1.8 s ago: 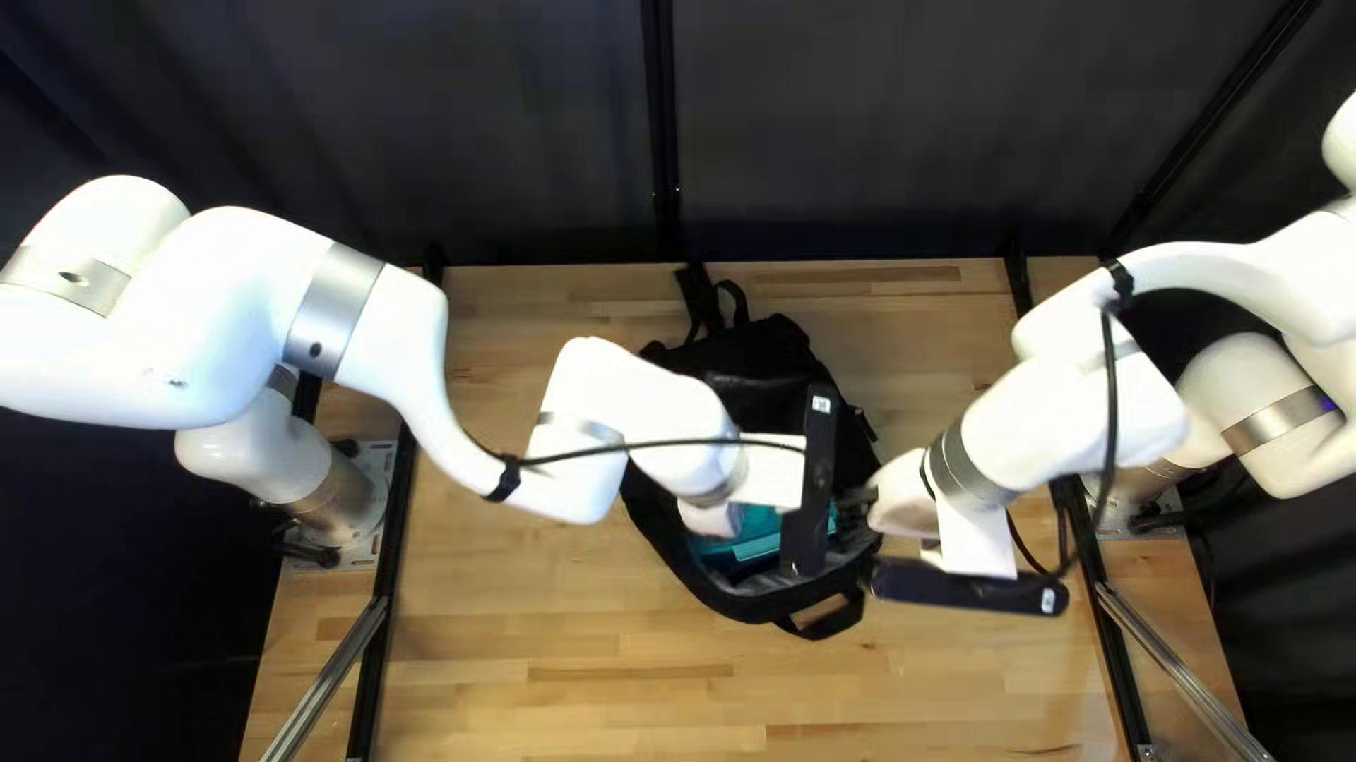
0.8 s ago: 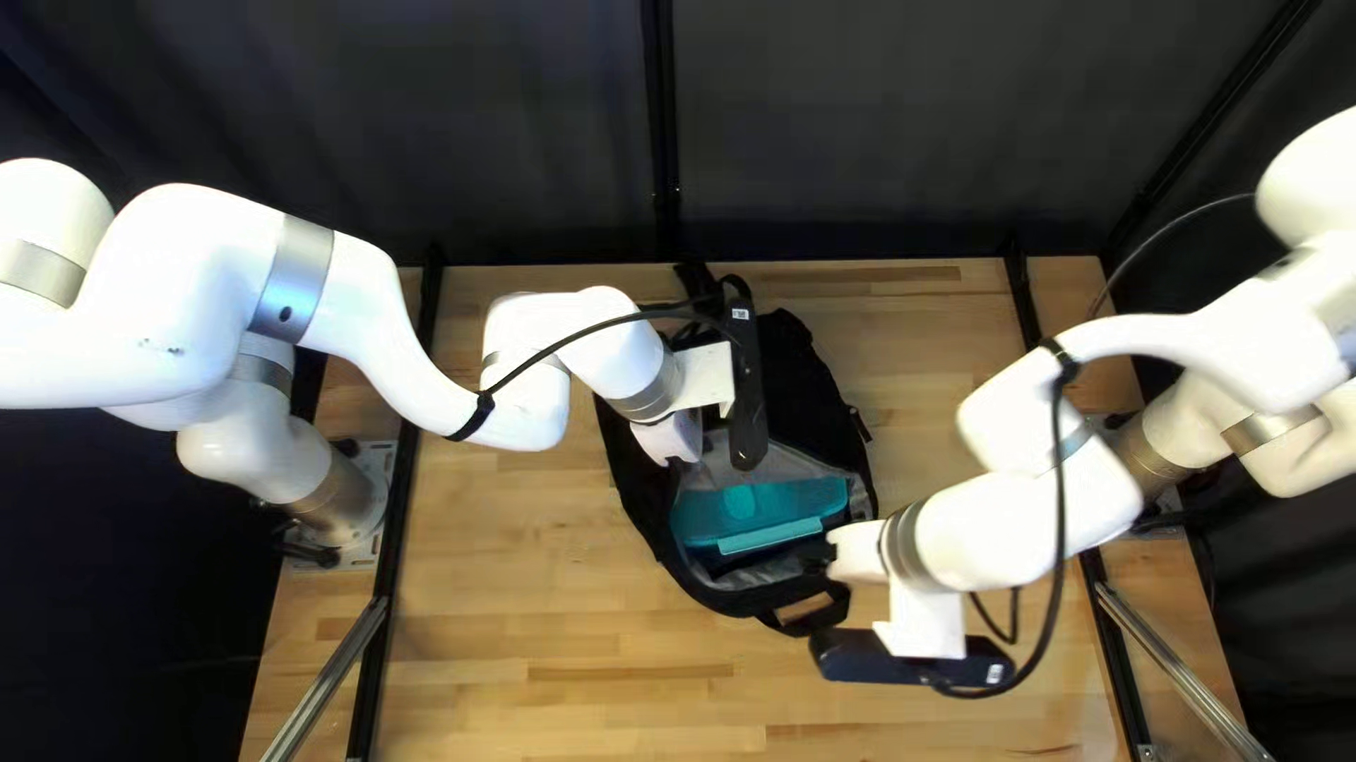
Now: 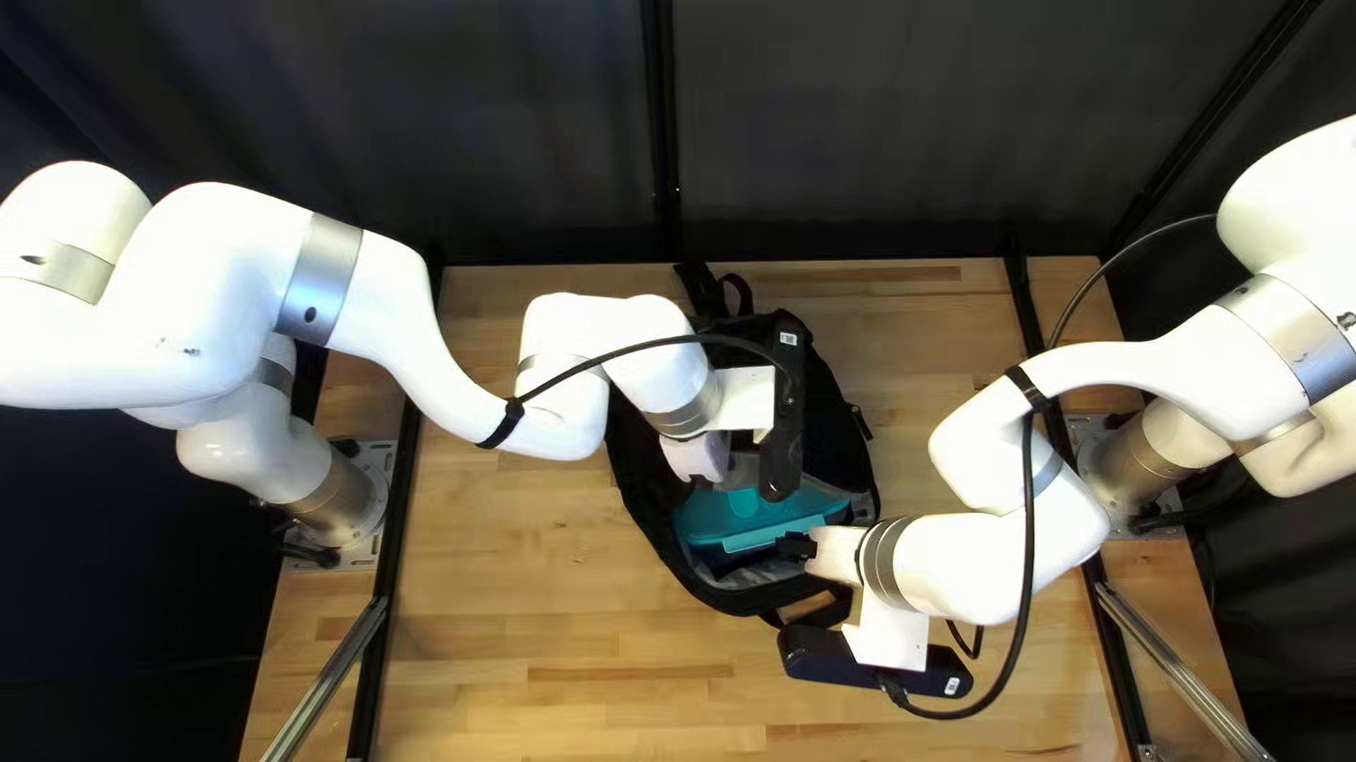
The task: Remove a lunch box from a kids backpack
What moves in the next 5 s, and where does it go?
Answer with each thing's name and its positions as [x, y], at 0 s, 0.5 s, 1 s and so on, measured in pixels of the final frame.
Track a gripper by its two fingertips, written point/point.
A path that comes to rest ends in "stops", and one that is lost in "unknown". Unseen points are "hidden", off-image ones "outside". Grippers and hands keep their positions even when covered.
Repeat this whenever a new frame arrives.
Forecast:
robot's right gripper: [864, 558]/[789, 547] [851, 592]/[779, 565] [838, 585]/[778, 547] [816, 567]/[765, 525] [798, 552]/[756, 508] [806, 549]/[775, 501] [800, 542]/[777, 500] [779, 516]/[779, 516] [785, 525]/[785, 525] [784, 512]/[784, 512] [788, 514]/[788, 514]

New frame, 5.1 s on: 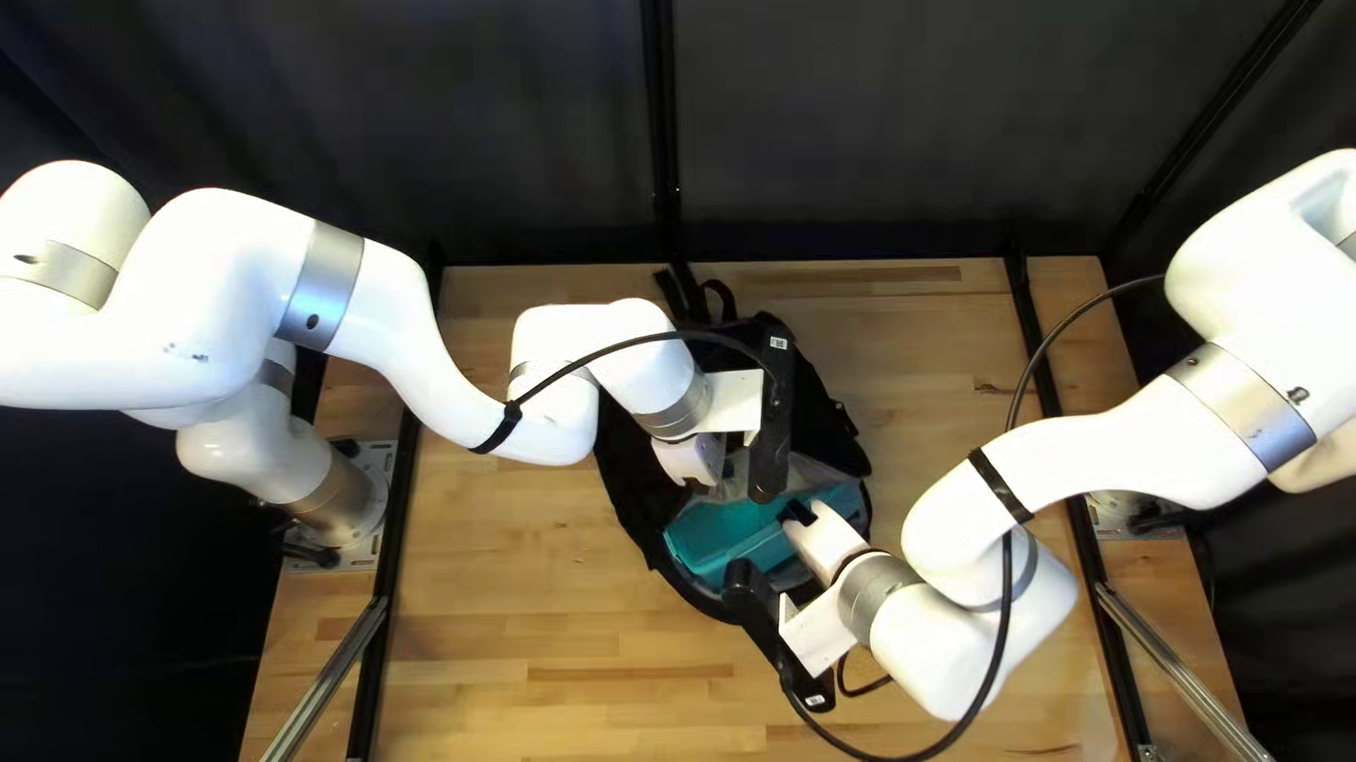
teal lunch box: [748, 508] [759, 525] [775, 530] [806, 528] [857, 516] [904, 471] [945, 408] [914, 342] [869, 323] [850, 335] [845, 347]
black backpack: [733, 466] [735, 470] [734, 473] [730, 474] [723, 472] [710, 471] [693, 470] [676, 473] [669, 476] [659, 477] [651, 478]
robot's left gripper: [719, 468]/[719, 468] [718, 468]/[718, 468] [717, 469]/[717, 469] [714, 470]/[714, 470] [701, 469]/[701, 469] [667, 473]/[667, 473] [627, 479]/[627, 479] [599, 490]/[599, 490] [588, 500]/[588, 500] [575, 501]/[575, 501] [578, 498]/[576, 504]
robot's right gripper: [788, 517]/[788, 517] [799, 525]/[799, 525] [812, 529]/[812, 529] [833, 536]/[833, 536] [887, 529]/[887, 529] [967, 478]/[967, 478] [974, 399]/[974, 399] [938, 328]/[938, 328] [892, 321]/[892, 321] [885, 342]/[885, 342] [880, 353]/[880, 353]

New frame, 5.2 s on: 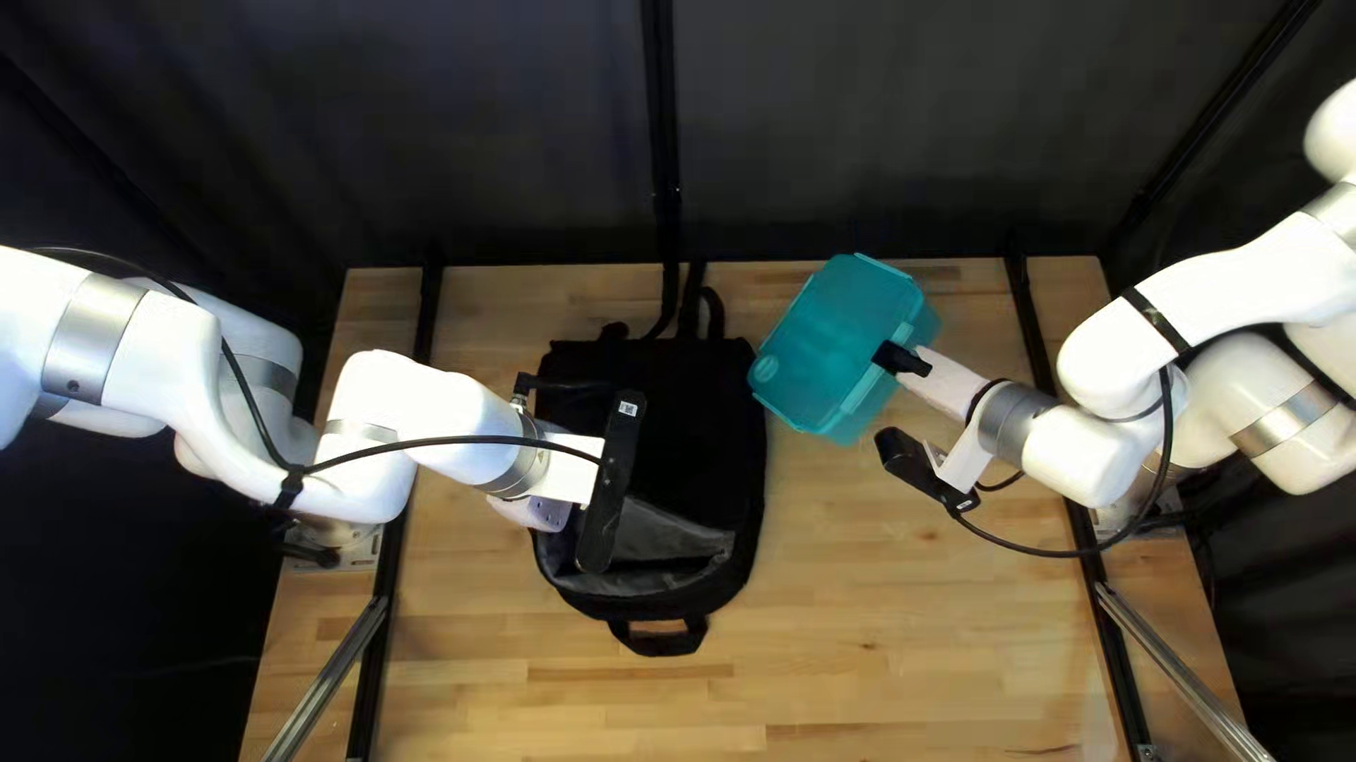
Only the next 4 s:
teal lunch box: [843, 349] [833, 353] [835, 366] [852, 372] [869, 378] stops
robot's left gripper: [583, 463]/[564, 537] [580, 464]/[556, 542] [585, 474]/[555, 553] [591, 478]/[561, 556] [593, 483]/[562, 562] [596, 483]/[565, 562] [599, 479]/[563, 558] [601, 481]/[552, 562] [581, 481]/[521, 559]
robot's right gripper: [880, 357]/[880, 357] [879, 373]/[879, 373] [884, 399]/[884, 399] [904, 409]/[904, 409] [901, 426]/[901, 426] [901, 466]/[907, 412] [938, 436]/[935, 372] [1001, 388]/[990, 312] [1041, 317]/[1013, 238]

